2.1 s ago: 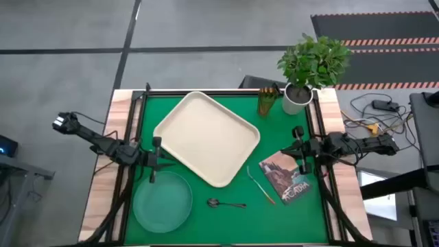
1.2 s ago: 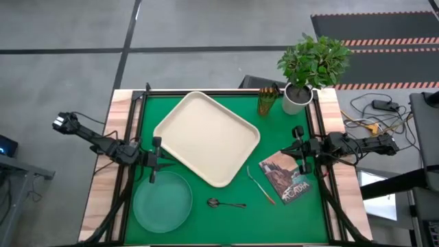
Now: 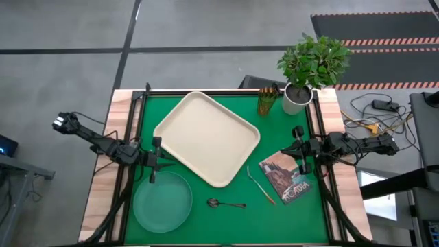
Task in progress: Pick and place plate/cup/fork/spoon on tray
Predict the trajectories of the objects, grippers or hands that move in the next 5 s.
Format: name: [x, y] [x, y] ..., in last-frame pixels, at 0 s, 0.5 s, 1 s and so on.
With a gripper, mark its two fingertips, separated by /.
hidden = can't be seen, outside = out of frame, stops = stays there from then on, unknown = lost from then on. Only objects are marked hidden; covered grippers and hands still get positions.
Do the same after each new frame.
robot's left gripper: [176, 162]/[176, 164] [176, 162]/[176, 164] [175, 165]/[175, 167] [176, 161]/[176, 163] [165, 146]/[165, 148] [157, 139]/[157, 141] stops
robot's right gripper: [277, 154]/[277, 154] [277, 154]/[277, 154] [279, 152]/[279, 152] [279, 147]/[279, 147] [275, 133]/[275, 133] [262, 119]/[262, 119] [252, 109]/[252, 109] [256, 103]/[256, 103] [257, 96]/[258, 95] [257, 98]/[262, 93] [257, 103]/[261, 98]

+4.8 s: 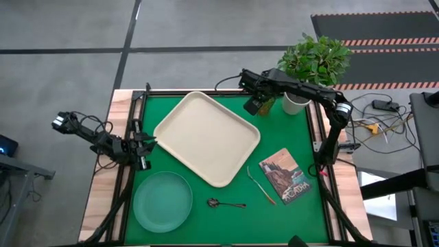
amber plastic cup: [266, 102] [266, 102] [261, 95] [242, 89] [223, 107] [221, 108] [218, 109] [218, 109] [219, 114] stops
robot's right gripper: [257, 102]/[262, 96] [258, 102]/[259, 100] [257, 95]/[257, 95] [238, 91]/[238, 91] [223, 115]/[223, 114] [219, 120]/[219, 120] [218, 120]/[219, 118] [220, 117]/[221, 113] [236, 130]/[236, 130] [226, 125]/[226, 125] [235, 126]/[235, 126]

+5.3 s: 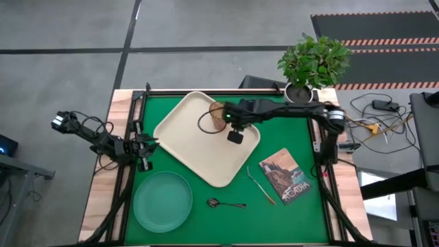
amber plastic cup: [218, 116] [217, 115] [216, 114] [215, 113] [207, 107] [201, 102] stops
robot's left gripper: [160, 141]/[160, 144] [160, 141]/[160, 144] [160, 141]/[160, 144] [160, 141]/[160, 144] [160, 141]/[160, 143] [160, 141]/[160, 143] [161, 142]/[161, 144] [169, 136]/[169, 138] [194, 148]/[194, 150] [201, 174]/[202, 175] [195, 221]/[195, 221]
robot's right gripper: [234, 124]/[234, 124] [230, 127]/[230, 127] [225, 125]/[226, 125] [220, 124]/[220, 123] [210, 121]/[210, 121] [206, 112]/[206, 112] [213, 121]/[213, 121] [230, 138]/[230, 138] [244, 140]/[244, 140] [255, 138]/[255, 138] [260, 138]/[260, 138]

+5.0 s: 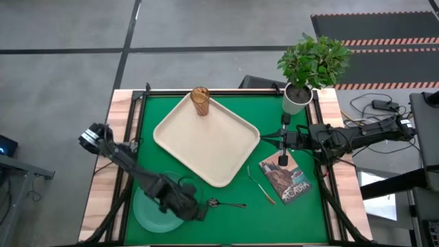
round green plate: [163, 202] [163, 202] [163, 202] [163, 202] [160, 208] [156, 206] [162, 198] [175, 186] [189, 162] [197, 148] [204, 137]
robot's left gripper: [195, 221]/[195, 221] [191, 222]/[191, 222] [184, 219]/[190, 221] [184, 218]/[189, 219] [187, 221]/[187, 221] [181, 217]/[181, 217] [183, 216]/[183, 216] [193, 205]/[193, 205] [203, 187]/[203, 187] [217, 161]/[217, 161] [216, 159]/[216, 159]
robot's right gripper: [260, 138]/[260, 138] [260, 138]/[260, 138] [260, 138]/[260, 138] [260, 138]/[260, 138] [260, 138]/[260, 138] [260, 138]/[260, 138] [260, 138]/[260, 138] [261, 138]/[261, 138] [264, 137]/[264, 137] [274, 134]/[274, 134] [278, 132]/[278, 132]

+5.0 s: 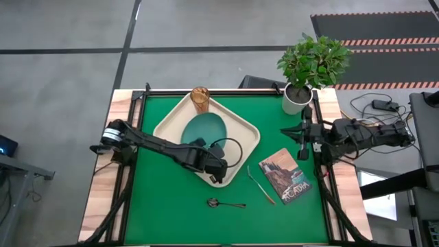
robot's left gripper: [216, 159]/[216, 159] [217, 160]/[218, 161] [207, 154]/[210, 157] [190, 145]/[192, 147] [183, 141]/[183, 141] [189, 141]/[189, 141] [215, 158]/[215, 159] [207, 157]/[207, 158] stops
robot's right gripper: [278, 132]/[278, 132] [278, 132]/[278, 132] [278, 134]/[278, 134] [277, 136]/[277, 136] [277, 136]/[277, 136] [277, 136]/[277, 136] [267, 157]/[267, 157] [256, 182]/[256, 182] [261, 192]/[261, 192] [258, 197]/[259, 193] [260, 197]/[262, 188]

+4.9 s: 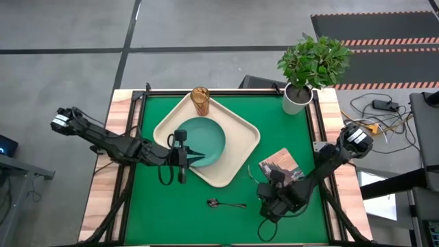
orange-handled fork: [261, 186] [261, 186] [260, 184] [257, 183] [254, 185] [241, 188] [235, 186] [231, 183] [229, 181] [228, 179] [227, 178]
robot's left gripper: [205, 155]/[205, 155] [205, 155]/[205, 155] [205, 155]/[205, 155] [205, 155]/[205, 155] [212, 159]/[212, 160] [220, 171]/[219, 176] [225, 179]/[222, 187] [226, 180]/[223, 189] [227, 175]/[225, 183] [226, 176]/[225, 182] [224, 184]/[224, 184]
robot's right gripper: [260, 197]/[262, 189] [257, 194]/[259, 186] [257, 190]/[259, 183] [258, 186]/[258, 186] [254, 185]/[254, 185] [240, 188]/[240, 188] [234, 186]/[234, 186] [231, 181]/[231, 181] [230, 180]/[230, 180] [227, 175]/[227, 175] [227, 183]/[227, 179]

